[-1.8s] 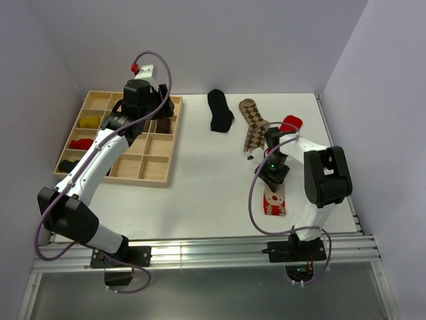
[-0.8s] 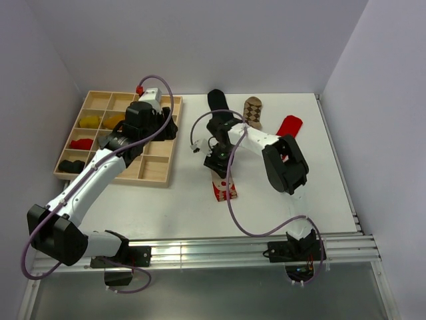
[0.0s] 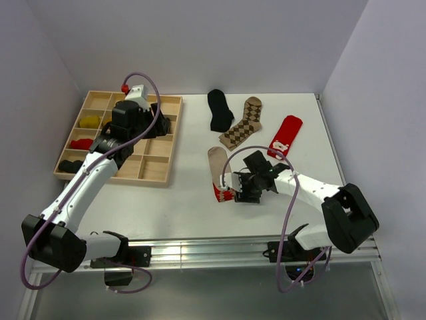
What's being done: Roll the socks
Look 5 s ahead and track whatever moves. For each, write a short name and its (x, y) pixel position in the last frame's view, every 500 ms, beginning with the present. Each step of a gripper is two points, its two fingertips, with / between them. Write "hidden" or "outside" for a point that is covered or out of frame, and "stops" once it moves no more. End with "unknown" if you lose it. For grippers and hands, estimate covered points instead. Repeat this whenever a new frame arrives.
robot's left gripper: (154, 125)/(168, 123) (154, 127)/(168, 125) (155, 126)/(169, 124) (161, 140)/(173, 139) (180, 152)/(187, 154) (202, 178)/(211, 186) (218, 189)/(226, 200) (221, 190)/(227, 199) (225, 191)/(225, 191) stops
robot's right gripper: (245, 200)/(244, 186) (237, 200)/(235, 186) (232, 196)/(229, 185) (230, 196)/(229, 193) (232, 197)/(231, 196) (233, 196)/(233, 195) (233, 196)/(232, 196) (233, 196)/(233, 195) (233, 196)/(233, 195) (235, 187)/(236, 183) (251, 181)/(253, 174)

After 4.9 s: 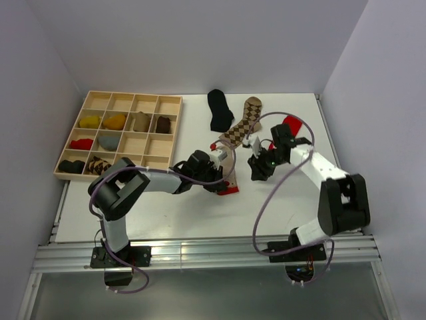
beige and red reindeer sock: (227, 171) (225, 172) (223, 174) (223, 181) (226, 183) (229, 182) (231, 181) (233, 181) (236, 183) (231, 191) (228, 191)
robot's left gripper: (226, 189)/(226, 189) (224, 195)/(224, 195) (224, 198)/(224, 198) (217, 193)/(221, 192) (196, 177)/(201, 177) (212, 188)/(219, 193) (225, 197)/(230, 205) (232, 200)/(232, 200) (235, 203)/(235, 204) (224, 208)/(224, 208) (227, 207)/(227, 207)
robot's right gripper: (251, 179)/(254, 172) (237, 200)/(237, 190) (228, 200)/(227, 194) (228, 204)/(227, 202) (231, 206)/(231, 205) (231, 201)/(231, 200) (232, 201)/(232, 201) (236, 201)/(236, 201) (238, 186)/(240, 181) (255, 171)/(260, 164) (244, 200)/(244, 186)

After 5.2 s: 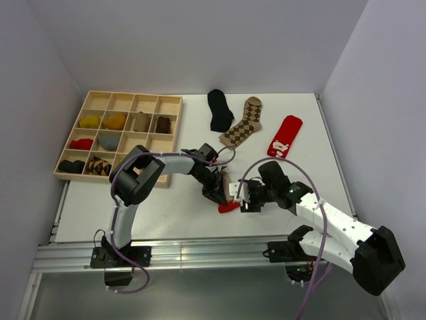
robot's left gripper: (226, 206)/(226, 205) (223, 204)/(223, 204) (222, 204)/(223, 204) (219, 191)/(222, 189) (188, 182)/(192, 180) (216, 195)/(223, 201) (225, 208)/(230, 216) (226, 209)/(229, 214) (230, 207)/(230, 207) stops
robot's right gripper: (241, 206)/(239, 191) (234, 213)/(232, 200) (230, 202)/(230, 200) (230, 204)/(229, 202) (233, 208)/(233, 206) (232, 207)/(232, 206) (232, 207)/(232, 206) (233, 207)/(233, 206) (236, 206)/(235, 203) (246, 170)/(249, 163) (245, 192)/(247, 178)

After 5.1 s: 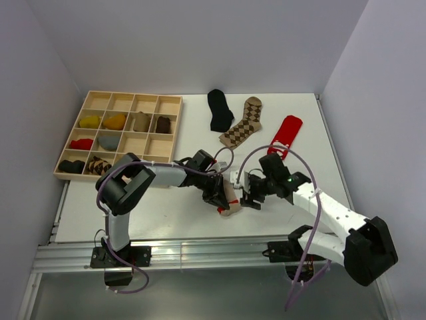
robot's left gripper: (228, 208)/(228, 208) (224, 204)/(224, 204) (221, 202)/(221, 202) (206, 195)/(210, 193) (199, 190)/(207, 192) (215, 196)/(225, 206) (223, 200)/(229, 209) (231, 202)/(231, 202) (233, 200)/(233, 200) (228, 198)/(229, 198) (222, 200)/(222, 200)
robot's right gripper: (241, 204)/(241, 188) (234, 214)/(231, 197) (228, 204)/(227, 202) (228, 206)/(227, 204) (229, 201)/(228, 199) (229, 202)/(229, 201) (231, 204)/(231, 203) (235, 202)/(236, 197) (246, 164)/(253, 157) (253, 178)/(259, 166) (239, 205)/(239, 188)

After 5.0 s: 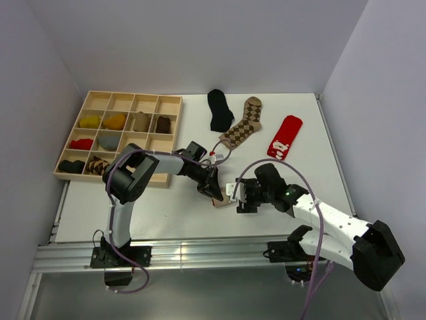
robot's left gripper: (222, 200)/(222, 200) (219, 203)/(219, 203) (219, 203)/(219, 203) (210, 199)/(215, 197) (193, 181)/(200, 182) (208, 198)/(217, 204) (221, 199)/(229, 211) (224, 197)/(229, 209) (222, 193)/(227, 204) (219, 186)/(228, 207) (226, 191)/(231, 209)
robot's right gripper: (238, 206)/(237, 189) (230, 210)/(228, 194) (226, 204)/(225, 197) (229, 204)/(228, 200) (232, 202)/(231, 198) (232, 199)/(231, 197) (232, 200)/(232, 197) (234, 200)/(233, 198) stops

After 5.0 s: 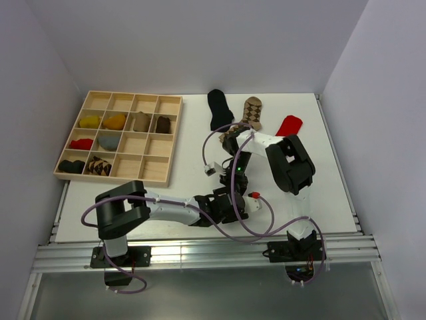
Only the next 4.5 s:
robot's left gripper: (226, 191)/(231, 209) (232, 199)/(233, 203) (232, 199)/(233, 203) (231, 196)/(233, 200) (216, 182)/(219, 185) (175, 136)/(180, 136) (131, 132)/(135, 132) (132, 145)/(136, 145) (134, 146)/(138, 146) (133, 147)/(140, 144)
robot's right gripper: (237, 202)/(237, 200) (240, 202)/(239, 200) (239, 201)/(239, 195) (258, 160)/(261, 155) (269, 148)/(274, 142) (274, 145)/(280, 140) (275, 145)/(282, 139) (274, 150)/(281, 145) stops

